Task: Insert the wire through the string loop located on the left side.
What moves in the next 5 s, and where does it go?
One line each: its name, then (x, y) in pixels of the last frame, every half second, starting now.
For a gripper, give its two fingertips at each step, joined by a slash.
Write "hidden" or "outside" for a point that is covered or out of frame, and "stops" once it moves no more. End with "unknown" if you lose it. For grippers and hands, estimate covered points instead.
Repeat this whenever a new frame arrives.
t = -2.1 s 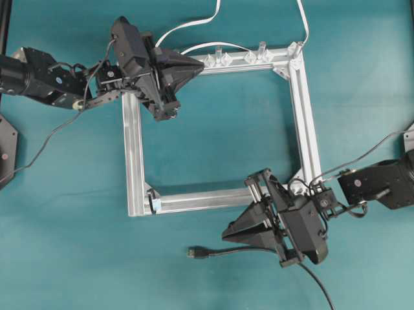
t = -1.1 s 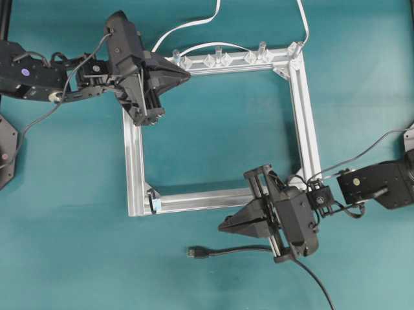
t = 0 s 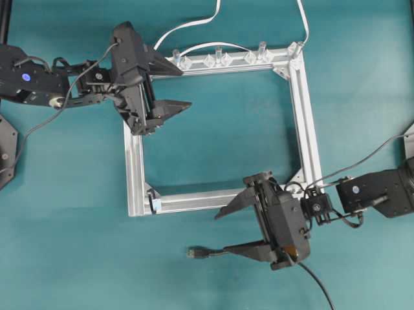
robot's left gripper: (181, 67)/(192, 108) (181, 71)/(191, 112) (169, 78)/(178, 120) (141, 101)/(146, 144) (119, 116)/(120, 161) (118, 157)/(112, 202) (128, 168)/(124, 211) stops
robot's right gripper: (228, 256)/(217, 216) (223, 258)/(213, 218) (219, 264)/(210, 225) (212, 268)/(204, 229) (210, 267)/(203, 228) (210, 267)/(203, 228) (211, 262)/(206, 225) (212, 269)/(207, 232) (215, 270)/(209, 236) (217, 261)/(215, 254) (218, 263)/(217, 257)

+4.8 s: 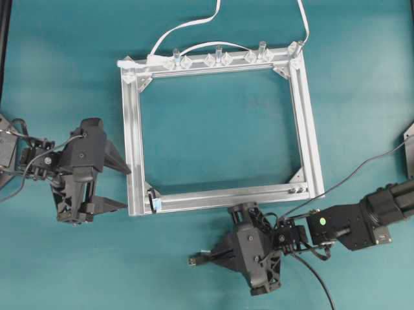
black USB wire: (268, 251) (271, 251) (273, 244) (276, 231) (277, 220) (278, 211) (279, 202) (279, 201) (277, 201) (266, 200) (252, 200)
robot's right gripper: (218, 263)/(217, 256) (218, 264)/(217, 257) (216, 255)/(215, 248) (213, 241)/(212, 234) (211, 226)/(210, 219) (209, 212)/(209, 205) (207, 201)/(207, 194) (207, 201)/(207, 194) (207, 201)/(207, 194) (188, 205)/(187, 198) (172, 202)/(172, 195)

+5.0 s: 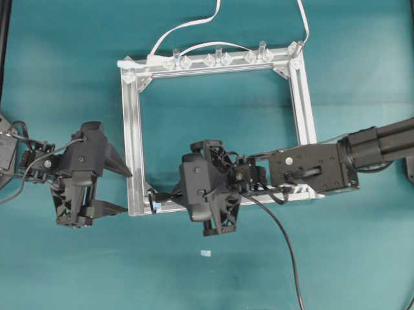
black USB wire: (252, 200) (243, 200) (239, 200) stops
robot's left gripper: (130, 172)/(125, 215) (130, 172)/(125, 215) (130, 172)/(125, 215) (130, 172)/(125, 215) (132, 173)/(127, 216) (153, 178)/(149, 221) (151, 183)/(148, 215) (149, 193)/(148, 205) stops
robot's right gripper: (172, 202)/(171, 195) (159, 201)/(159, 194) (154, 203)/(153, 195) (154, 203)/(153, 195) (153, 203)/(153, 195) (154, 202)/(153, 195) (154, 202)/(153, 195) (153, 201)/(153, 194) (152, 202)/(152, 195) (154, 205)/(154, 192) (155, 220)/(154, 179)

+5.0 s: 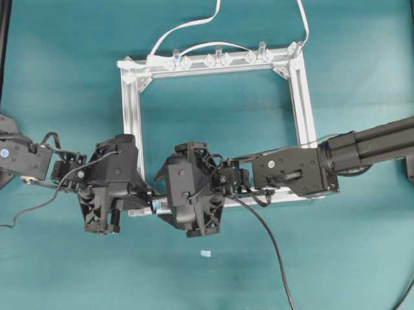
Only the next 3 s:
black USB wire: (237, 201) (237, 201) (224, 209) (203, 205) (234, 255) (230, 258) (226, 260)
robot's left gripper: (149, 193)/(148, 206) (149, 193)/(148, 206) (130, 199)/(128, 212) (102, 200)/(101, 212) (79, 197)/(78, 209) (63, 193)/(62, 206) (60, 198)/(58, 210)
robot's right gripper: (155, 220)/(154, 179) (156, 221)/(155, 180) (157, 222)/(155, 181) (162, 226)/(160, 185) (168, 225)/(166, 185) stops

